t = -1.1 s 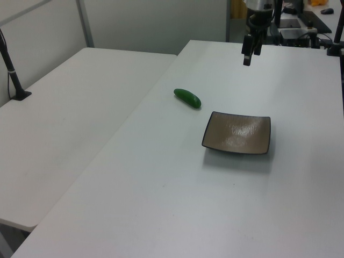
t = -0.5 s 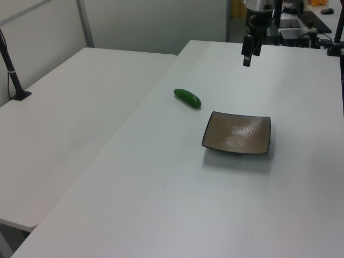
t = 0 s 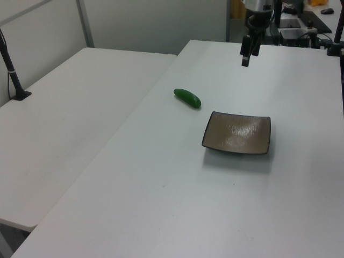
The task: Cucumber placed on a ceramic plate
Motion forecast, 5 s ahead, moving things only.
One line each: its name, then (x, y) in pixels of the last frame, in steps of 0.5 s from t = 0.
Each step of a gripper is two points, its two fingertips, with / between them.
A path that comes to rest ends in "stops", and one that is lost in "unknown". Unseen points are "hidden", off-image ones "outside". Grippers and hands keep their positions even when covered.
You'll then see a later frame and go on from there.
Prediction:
green cucumber: (188, 98) (188, 98) (188, 98) (188, 98) (188, 98) (188, 98) (189, 96) (190, 79) (205, 78) (219, 97) (226, 106)
gripper: (254, 56)/(245, 66) (238, 59)/(226, 67) (218, 67)/(202, 74) (207, 72)/(190, 78) (202, 81)/(186, 88) (201, 93)/(185, 102) (196, 98)/(189, 102) (197, 82)/(189, 86) (213, 80)/(206, 85) (228, 98)/(221, 104) (234, 105)/(228, 112)

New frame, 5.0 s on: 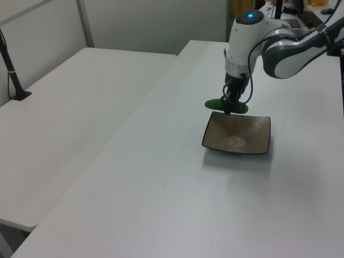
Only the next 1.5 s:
green cucumber: (226, 106) (228, 132) (231, 134) (235, 134)
gripper: (234, 105)/(228, 112) (238, 99)/(225, 114) (249, 94)/(240, 109) (262, 64)/(255, 74)

